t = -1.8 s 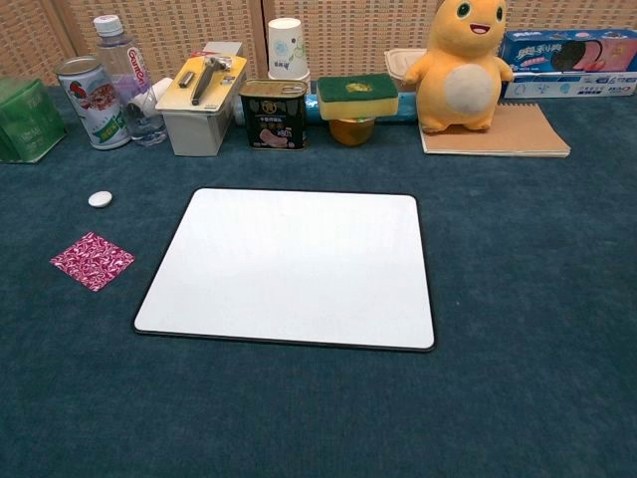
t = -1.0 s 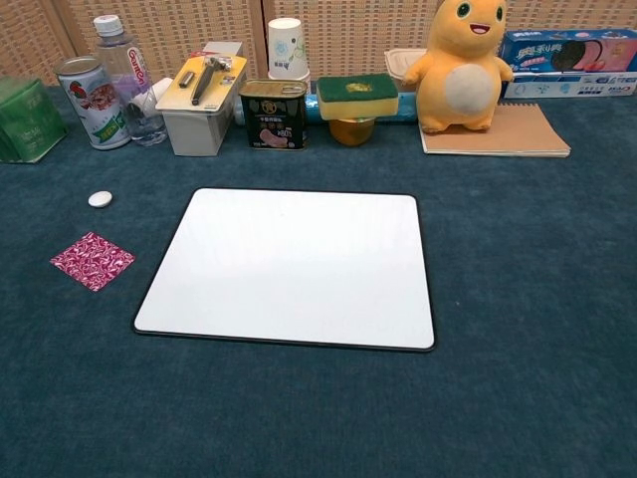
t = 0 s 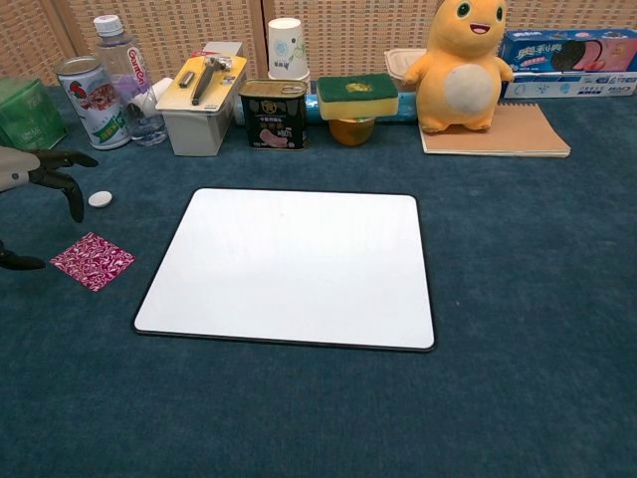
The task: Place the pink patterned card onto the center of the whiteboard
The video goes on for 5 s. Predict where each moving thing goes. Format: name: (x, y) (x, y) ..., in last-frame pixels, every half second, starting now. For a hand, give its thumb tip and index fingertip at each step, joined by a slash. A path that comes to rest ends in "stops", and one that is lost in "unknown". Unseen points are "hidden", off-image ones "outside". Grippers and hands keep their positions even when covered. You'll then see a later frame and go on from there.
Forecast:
pink patterned card: (93, 261) (93, 261) (93, 261) (90, 263) (91, 261) (110, 227) (215, 201) (283, 236) (283, 245) (284, 251) (284, 251)
five-fingered robot hand: (43, 265)/(79, 219) (57, 272)/(108, 212) (65, 283)/(114, 223) (70, 286)/(110, 237) (72, 280)/(105, 239) (89, 244)/(119, 205) (192, 219)/(220, 180) (265, 255)/(284, 216) (218, 232)/(248, 176) (151, 212)/(188, 148) (89, 206)/(122, 147)

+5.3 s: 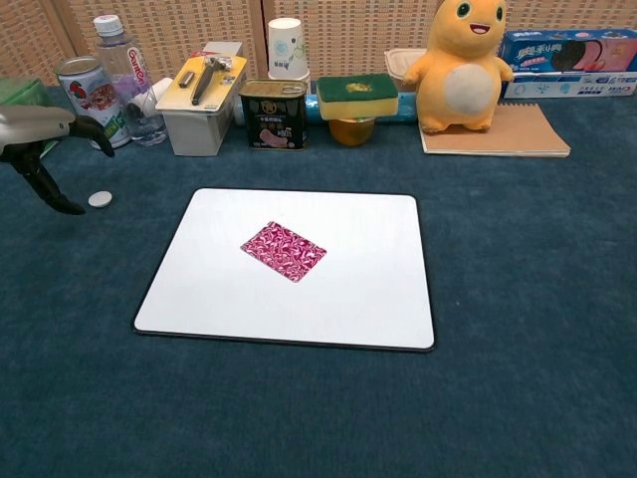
white round magnet: (99, 199) (99, 199) (99, 199) (99, 199) (101, 199) (99, 200) (128, 191) (213, 204) (270, 235) (279, 245) (279, 245)
five-fingered robot hand: (83, 211)/(111, 155) (91, 214)/(111, 173) (96, 213)/(109, 186) (95, 208)/(104, 191) (101, 210)/(108, 192) (101, 210)/(105, 193) (128, 202)/(136, 182) (211, 217)/(222, 194) (267, 247)/(282, 221) (269, 250)/(291, 204) (233, 215)/(276, 126)

